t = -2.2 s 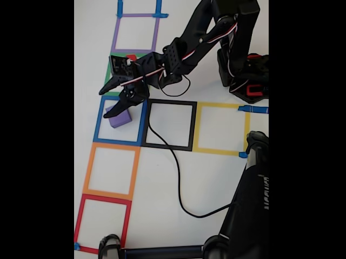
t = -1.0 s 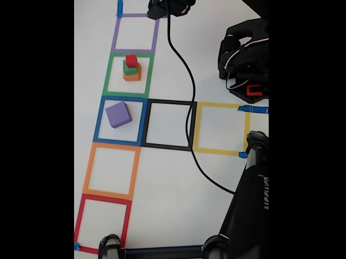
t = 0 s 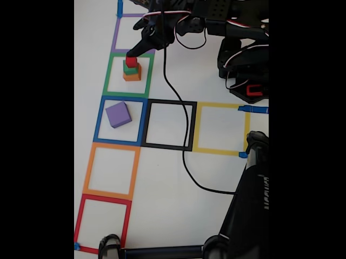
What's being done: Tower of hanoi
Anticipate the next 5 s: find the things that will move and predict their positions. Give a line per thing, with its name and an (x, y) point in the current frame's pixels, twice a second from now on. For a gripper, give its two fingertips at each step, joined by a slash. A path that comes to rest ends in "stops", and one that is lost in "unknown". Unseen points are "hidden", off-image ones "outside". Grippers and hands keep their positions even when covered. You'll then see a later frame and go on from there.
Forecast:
small red cube: (131, 61) (131, 61) (131, 61) (131, 61) (131, 61) (131, 61) (131, 61) (131, 61) (131, 61) (122, 60) (117, 53)
black robot gripper: (134, 29)/(127, 55) (128, 38)/(122, 65) (126, 44)/(122, 72) (130, 45)/(125, 72) (130, 51)/(127, 77) (130, 53)/(127, 77) (130, 54)/(127, 73) (129, 55)/(127, 70) (129, 56)/(127, 68) (120, 56)/(119, 67) (116, 47)/(115, 62)

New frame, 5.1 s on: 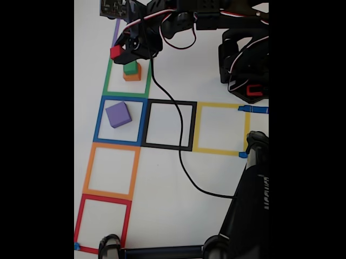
small red cube: (117, 52) (122, 38) (119, 66) (118, 97) (118, 104) (116, 106) (115, 109) stops
black robot gripper: (115, 46)/(114, 61) (119, 31)/(120, 49) (116, 58)/(118, 75) (115, 91)/(117, 105) (114, 97)/(116, 111) (113, 100)/(115, 114) (111, 103)/(114, 116) (109, 104)/(114, 123) (103, 99)/(108, 121) (108, 76)/(111, 90) (128, 37)/(128, 45)

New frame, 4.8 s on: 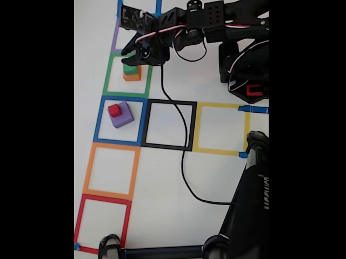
black robot gripper: (122, 54)/(122, 61) (142, 4)/(141, 12) (142, 10)/(138, 36) (133, 26)/(129, 54) (123, 42)/(119, 72) (125, 49)/(122, 79) (123, 52)/(119, 80) (129, 56)/(126, 84) (129, 57)/(126, 84) stops

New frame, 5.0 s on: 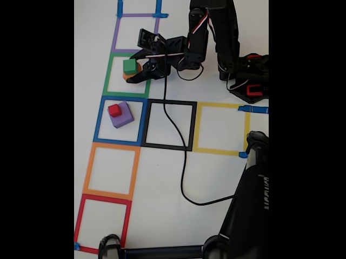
green cube: (130, 67) (126, 66) (122, 65) (119, 55) (117, 22) (123, 3) (134, 14) (136, 23) (137, 29) (137, 33) (137, 33)
black robot gripper: (130, 59)/(127, 81) (125, 57)/(123, 78) (121, 56)/(118, 74) (120, 47)/(117, 64) (119, 13)/(115, 32) outside (143, 10)/(132, 26) (142, 15)/(132, 31) (141, 21)/(131, 38) (134, 17)/(124, 37) (124, 2)/(110, 22)

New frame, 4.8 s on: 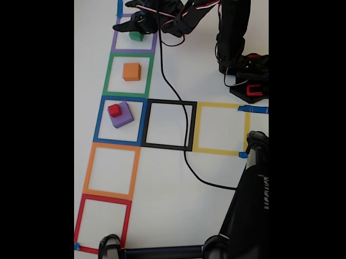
black robot gripper: (126, 4)/(114, 28) (121, 0)/(108, 15) (118, 0)/(115, 4) (135, 8)/(134, 17) (149, 32)/(150, 42) (136, 52)/(140, 81) (126, 70)/(132, 103) (117, 83)/(126, 115) (111, 92)/(120, 124) (107, 98)/(117, 129) (107, 101)/(115, 130)

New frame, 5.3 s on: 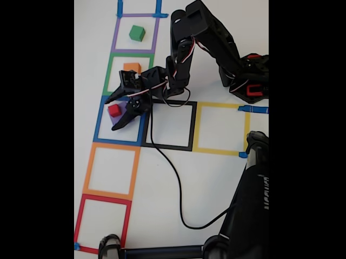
small red cube: (115, 111) (115, 111) (115, 111) (114, 111) (109, 109) (102, 105) (111, 73) (118, 15) (124, 16) (130, 18) (128, 21)
black robot gripper: (105, 103)/(112, 129) (110, 100)/(114, 120) (111, 103)/(115, 122) (110, 103)/(112, 119) (105, 101)/(107, 116) (98, 99)/(100, 113) (108, 67)/(108, 81) (118, 6)/(115, 24) (125, 8)/(120, 24) (132, 10)/(125, 24) (130, 13)/(123, 25)

